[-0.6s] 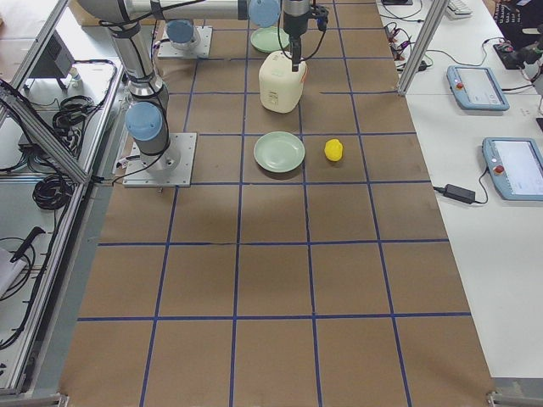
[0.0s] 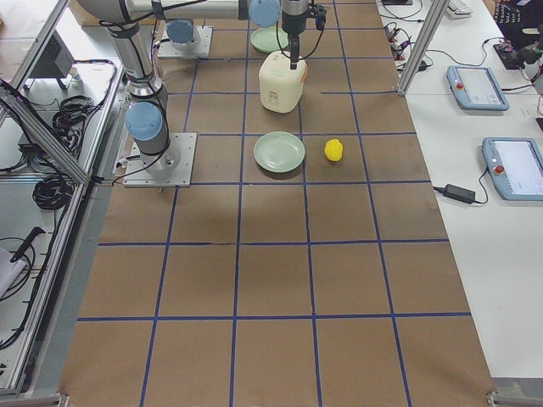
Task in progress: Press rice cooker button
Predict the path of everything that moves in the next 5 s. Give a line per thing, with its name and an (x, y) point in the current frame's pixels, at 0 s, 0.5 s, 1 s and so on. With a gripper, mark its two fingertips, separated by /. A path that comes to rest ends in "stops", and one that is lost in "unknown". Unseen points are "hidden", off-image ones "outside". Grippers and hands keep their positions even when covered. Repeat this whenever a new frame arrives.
cream rice cooker lid: (283, 66) (283, 66) (283, 66) (283, 66) (283, 66) (283, 66) (283, 66) (283, 65) (283, 64) (285, 56) (290, 41)
black robot gripper: (293, 69)/(294, 69) (285, 69)/(287, 69) (279, 69)/(281, 69) (277, 69)/(279, 69) (277, 71)/(278, 71) (277, 72)/(278, 72) (277, 74)/(279, 74) (280, 73)/(281, 73) (282, 72)/(284, 72) (287, 69)/(288, 69) (293, 65)/(295, 65)

